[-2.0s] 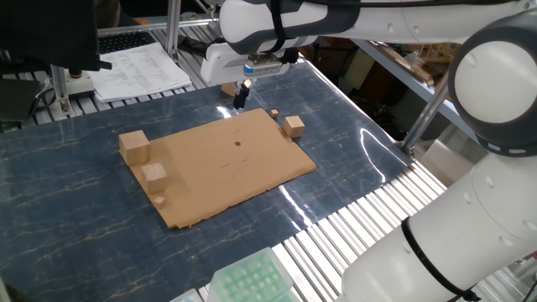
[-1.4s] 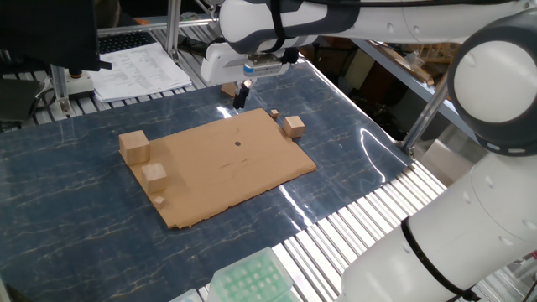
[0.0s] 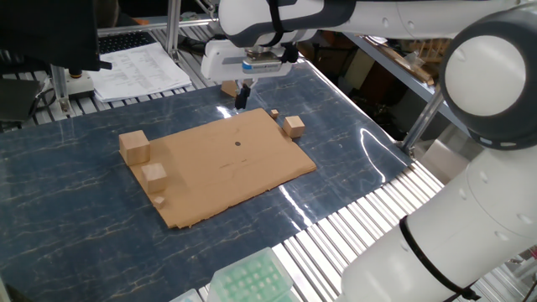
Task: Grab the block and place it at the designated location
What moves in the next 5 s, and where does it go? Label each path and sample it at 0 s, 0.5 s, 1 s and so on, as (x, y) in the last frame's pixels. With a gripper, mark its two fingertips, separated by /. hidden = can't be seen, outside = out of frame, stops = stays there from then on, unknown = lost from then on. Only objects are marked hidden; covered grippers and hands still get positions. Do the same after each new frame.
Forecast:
gripper: (237, 107)/(242, 107) (237, 108)/(243, 108) (237, 112)/(243, 113) (238, 122)/(243, 122) (239, 126)/(244, 126) (240, 127)/(245, 128) (241, 128)/(245, 129) (241, 128)/(245, 129) (246, 128)/(250, 129) (249, 128)/(253, 128) (258, 124)/(263, 125)

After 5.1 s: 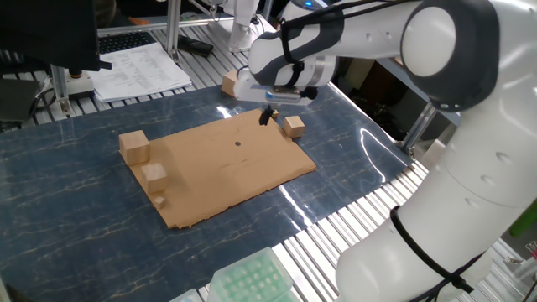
gripper: (260, 123)/(265, 124) (272, 120)/(276, 121) (275, 119)/(280, 119) (275, 119)/(280, 120) (276, 119)/(280, 120) (280, 118)/(284, 119) (288, 116)/(292, 117) (294, 115)/(298, 115) (298, 115)/(301, 115) stops

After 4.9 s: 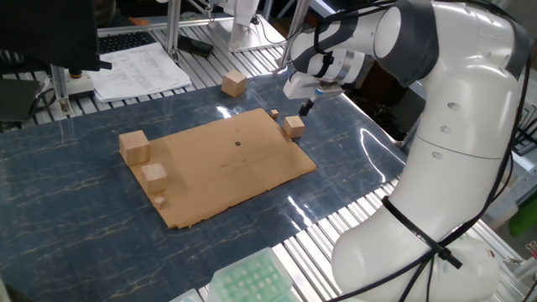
gripper: (300, 115)/(304, 115) (300, 115)/(305, 115) (296, 115)/(309, 114) (292, 116)/(314, 114) (290, 118)/(315, 115) (289, 121)/(314, 118) (288, 124)/(313, 121) (287, 125)/(312, 124) stops

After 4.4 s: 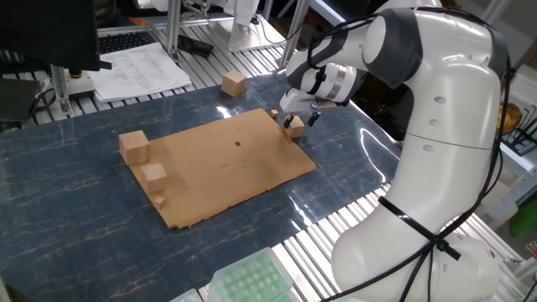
medium wooden block: (294, 127) (294, 127) (295, 127) (295, 127) (295, 120) (292, 116) (284, 117) (276, 119) (268, 122) (263, 123) (263, 123)
gripper: (285, 127)/(310, 125) (287, 127)/(308, 125) (289, 127)/(307, 124) (290, 127)/(306, 124) (289, 119)/(306, 117) (286, 115)/(303, 114) (277, 116)/(295, 115) (268, 118)/(287, 118) (260, 120)/(279, 123) (255, 120)/(274, 124) (255, 120)/(274, 125)

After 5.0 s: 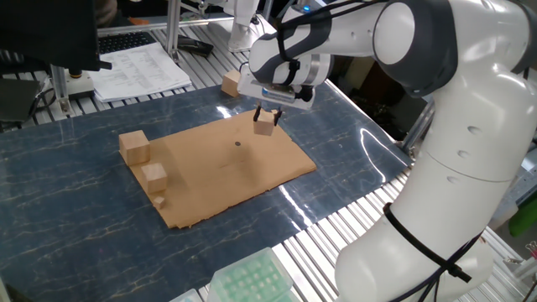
medium wooden block: (263, 123) (260, 123) (257, 123) (254, 123) (246, 124) (244, 126) (244, 126) stops
gripper: (255, 120)/(274, 125) (251, 121)/(271, 125) (248, 121)/(268, 124) (245, 122)/(265, 124) (237, 122)/(258, 125) (235, 123)/(255, 127) (235, 124)/(255, 127) (236, 124)/(255, 128) stops

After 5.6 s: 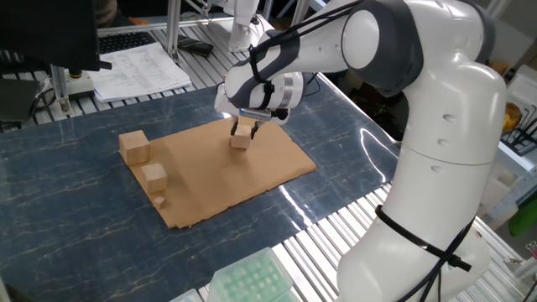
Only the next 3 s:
gripper: (232, 134)/(252, 138) (232, 136)/(252, 139) (230, 136)/(253, 140) (227, 135)/(255, 140) (228, 132)/(259, 138) (232, 125)/(264, 129) (235, 121)/(268, 124)

